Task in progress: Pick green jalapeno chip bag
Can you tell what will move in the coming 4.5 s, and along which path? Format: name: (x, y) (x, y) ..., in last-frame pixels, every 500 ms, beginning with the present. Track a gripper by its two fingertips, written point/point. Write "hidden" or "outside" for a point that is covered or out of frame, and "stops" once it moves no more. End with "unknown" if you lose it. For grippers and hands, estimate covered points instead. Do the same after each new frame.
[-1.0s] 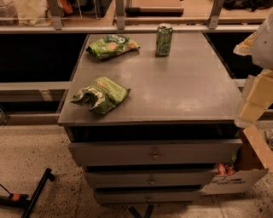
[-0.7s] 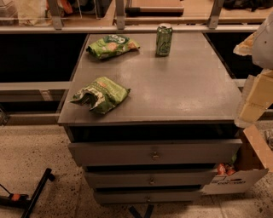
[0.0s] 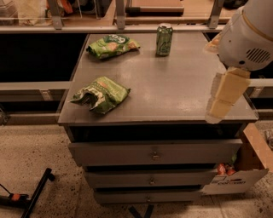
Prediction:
green jalapeno chip bag: (101, 95) (101, 95) (101, 95) (101, 95) (101, 95) (100, 95) (98, 96) (97, 98) (96, 100) (99, 96)
robot gripper with beige fingers: (212, 121)/(205, 49) (174, 119)/(165, 52) (142, 117)/(129, 56) (116, 118)/(104, 61) (104, 122)/(91, 67) (97, 122)/(85, 74) (93, 117)/(85, 87) (90, 112)/(85, 96) (88, 108)/(85, 100) (89, 102)/(86, 95)

